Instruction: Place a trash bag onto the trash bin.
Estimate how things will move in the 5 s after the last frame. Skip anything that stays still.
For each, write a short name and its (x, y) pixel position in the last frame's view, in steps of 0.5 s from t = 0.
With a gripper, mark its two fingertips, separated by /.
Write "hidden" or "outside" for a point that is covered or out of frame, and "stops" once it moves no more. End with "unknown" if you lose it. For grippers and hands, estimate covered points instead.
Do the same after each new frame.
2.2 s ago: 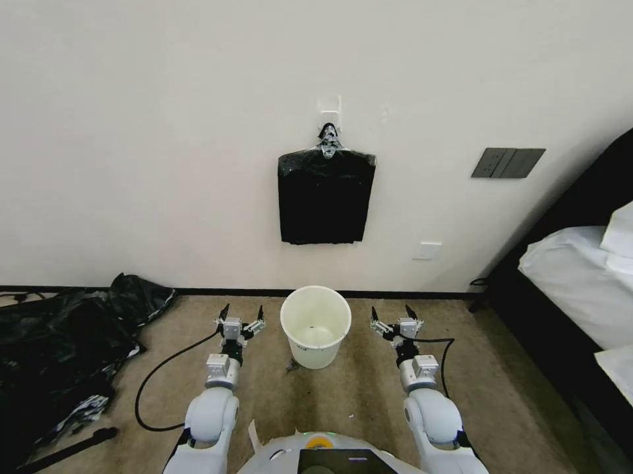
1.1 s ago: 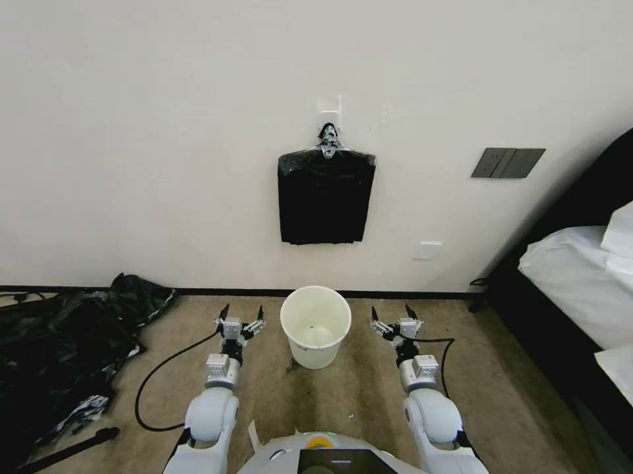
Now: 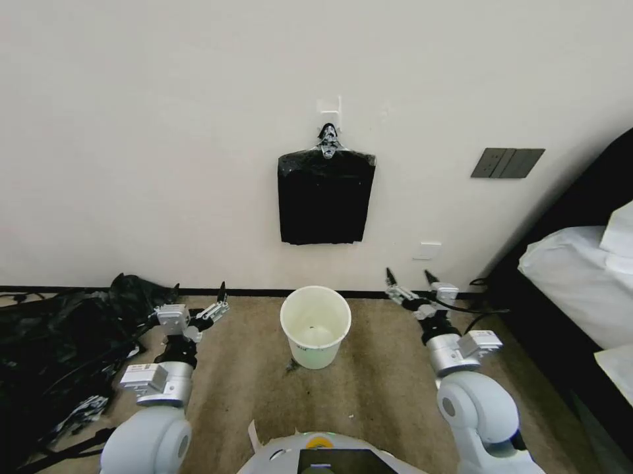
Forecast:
robot's right gripper: (427, 270)/(390, 268) (399, 276)/(367, 274) (389, 265)/(362, 259) (374, 233)/(352, 222) (387, 242)/(362, 233) (407, 265)/(374, 264) (380, 215)/(366, 196) (342, 180)/(334, 150) (329, 162)/(323, 128) (330, 160)/(324, 133) (329, 150)/(326, 139)

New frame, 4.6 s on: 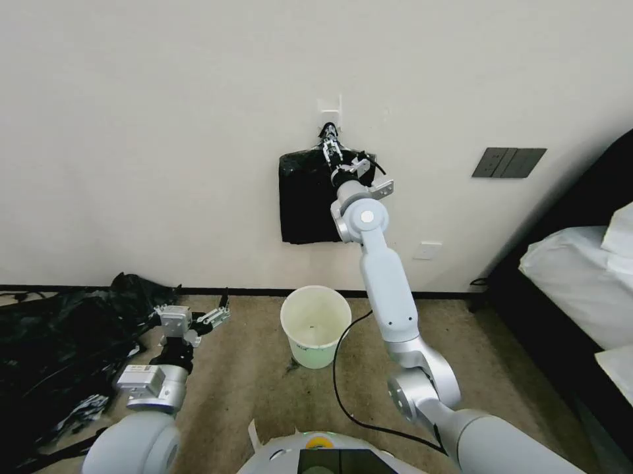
robot's left gripper: (181, 286)/(226, 288) (183, 284)/(228, 286) (183, 283)/(228, 285) (182, 280)/(228, 282) (184, 278)/(229, 280) (182, 277)/(228, 279) (182, 276)/(228, 278) (187, 268)/(232, 272) (216, 231)/(256, 244) (263, 200)/(298, 217) (295, 185)/(327, 204)
robot's right gripper: (331, 159)/(325, 134) (329, 149)/(327, 140) (324, 150)/(324, 150) (331, 191)/(331, 191) (333, 224)/(333, 224) (331, 249)/(331, 249) (330, 270)/(330, 270) (329, 257)/(329, 257) (325, 252)/(325, 252) (325, 252)/(325, 252) (321, 250)/(321, 250)

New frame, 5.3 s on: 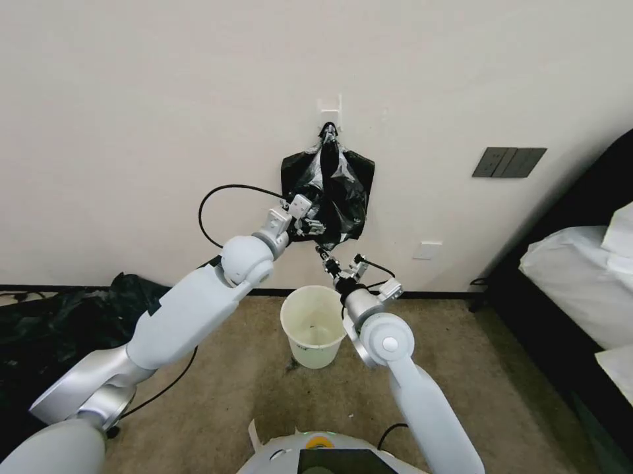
black plastic trash bag: (325, 199) (325, 198) (325, 198) (325, 198) (325, 198) (325, 197) (325, 197) (324, 197) (323, 202) (322, 231) (321, 259)
robot's left gripper: (300, 194)/(328, 214) (301, 196)/(323, 212) (309, 201)/(315, 205) (310, 200)/(310, 200) (308, 199)/(308, 199) (308, 198)/(308, 198) (308, 197)/(308, 197) (301, 197)/(301, 197) (292, 218)/(292, 218) (284, 229)/(284, 229) (296, 253)/(296, 253)
robot's right gripper: (321, 250)/(321, 249) (320, 252)/(320, 251) (321, 253)/(321, 253) (330, 255)/(326, 253) (378, 213)/(347, 222) (368, 205)/(331, 216) (361, 203)/(341, 207) (355, 202)/(353, 202) (357, 220)/(357, 220) (357, 229)/(357, 229) (351, 260)/(349, 260)

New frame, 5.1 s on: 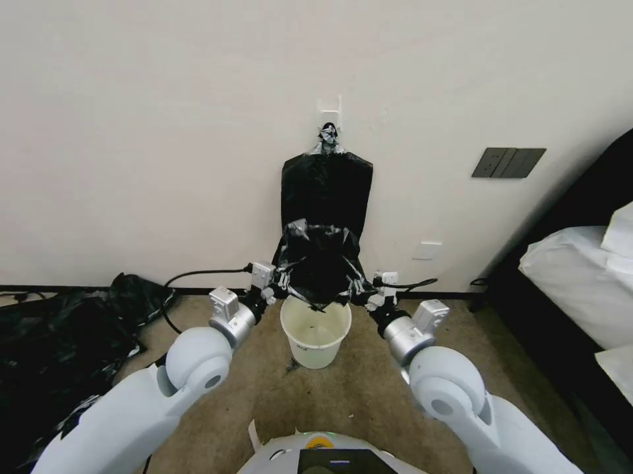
black plastic trash bag: (320, 265) (324, 277) (324, 288) (319, 311) (314, 334) (311, 335) (313, 329) (313, 329) (313, 330) (311, 332) (308, 333)
robot's left gripper: (296, 257)/(296, 257) (302, 273)/(302, 273) (301, 285)/(301, 285) (286, 315)/(286, 315) (270, 330)/(270, 330) (270, 332)/(270, 332) (270, 325)/(271, 325) (273, 326)/(273, 326) (275, 325)/(276, 325) (262, 331)/(278, 332) (253, 330)/(283, 333)
robot's right gripper: (348, 266)/(346, 266) (353, 279)/(351, 279) (352, 289)/(350, 289) (352, 318)/(350, 318) (350, 349)/(348, 349) (351, 343)/(349, 342) (354, 335)/(353, 335) (352, 333)/(350, 332) (354, 333)/(348, 331) (364, 338)/(343, 335) (372, 338)/(343, 336)

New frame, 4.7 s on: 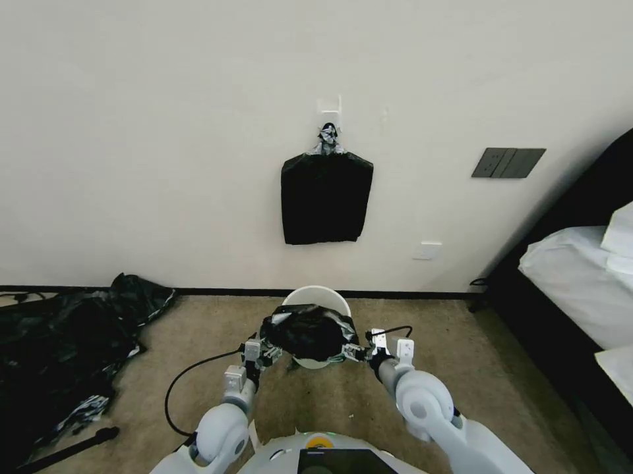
black plastic trash bag: (310, 333) (308, 333) (308, 333) (308, 333) (308, 333) (306, 326) (305, 318) (303, 317) (300, 325) (298, 331) (299, 334)
white plastic trash bin: (315, 326) (315, 326) (315, 326) (315, 326) (315, 326) (317, 320) (319, 314) (320, 315) (320, 327) (321, 337) (321, 338)
robot's left gripper: (257, 334)/(280, 336) (249, 327)/(280, 329) (209, 296)/(249, 296) (192, 295)/(234, 293) (193, 293)/(235, 290) (193, 291)/(237, 288) (198, 294)/(242, 292) (203, 294)/(246, 292) (199, 297)/(242, 293) stops
robot's right gripper: (369, 342)/(341, 339) (374, 335)/(344, 334) (347, 270)/(323, 280) (329, 266)/(314, 281) (331, 282)/(318, 298) (329, 288)/(322, 295) (330, 290)/(329, 291) (343, 295)/(341, 295) (350, 310)/(348, 310) (351, 327)/(349, 326) (355, 330)/(347, 327)

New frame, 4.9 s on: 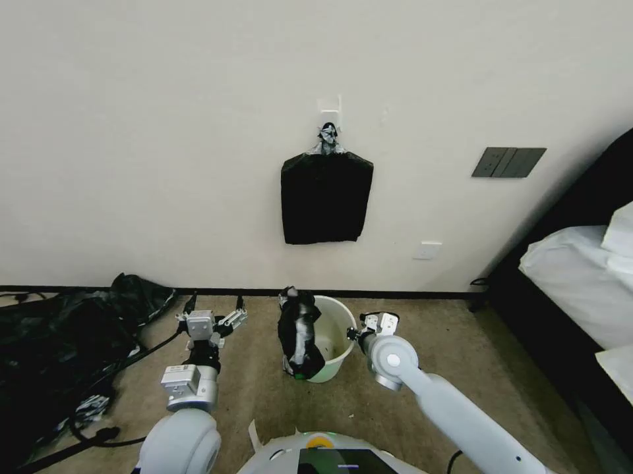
robot's left gripper: (197, 294)/(240, 291) (195, 294)/(238, 290) (187, 296)/(230, 292) (191, 296)/(233, 293) (192, 296)/(234, 291) (210, 297)/(249, 294) (246, 311)/(279, 313) (257, 313)/(287, 315) (265, 315)/(295, 317) (273, 315)/(302, 317) (279, 319)/(307, 319)
robot's right gripper: (353, 331)/(349, 329) (359, 320)/(338, 312) (324, 304)/(295, 303) (315, 311)/(289, 309) (311, 311)/(299, 310) (314, 307)/(314, 307) (318, 309)/(318, 309) (322, 309)/(322, 309) (328, 308)/(328, 308) (336, 311)/(336, 311) (338, 311)/(338, 311)

